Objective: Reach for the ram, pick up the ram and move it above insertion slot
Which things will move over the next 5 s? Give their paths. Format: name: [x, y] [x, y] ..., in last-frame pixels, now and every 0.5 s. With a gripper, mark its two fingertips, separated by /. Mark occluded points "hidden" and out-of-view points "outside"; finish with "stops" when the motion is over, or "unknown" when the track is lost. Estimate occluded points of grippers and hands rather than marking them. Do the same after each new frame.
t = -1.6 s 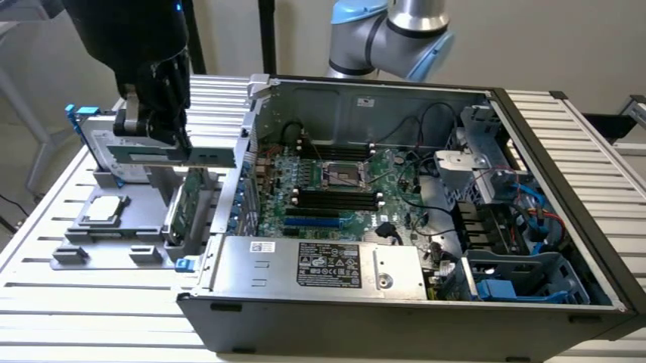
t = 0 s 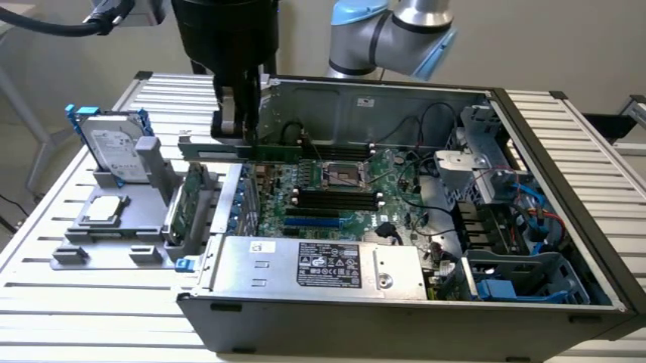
green RAM stick: [239, 153] [264, 153] [284, 151] [301, 146] [309, 137] [314, 129] [318, 123] [326, 115] [336, 115] [343, 115] [345, 116]
black robot gripper: [244, 156]/[245, 151] [269, 156]/[271, 151] [291, 154]/[292, 149] [309, 149]/[310, 144] [317, 141]/[318, 135] [322, 132]/[323, 127] [327, 126]/[328, 121] [334, 118]/[335, 114] [344, 118]/[345, 114] [351, 118]/[352, 114] [352, 119]/[353, 115]

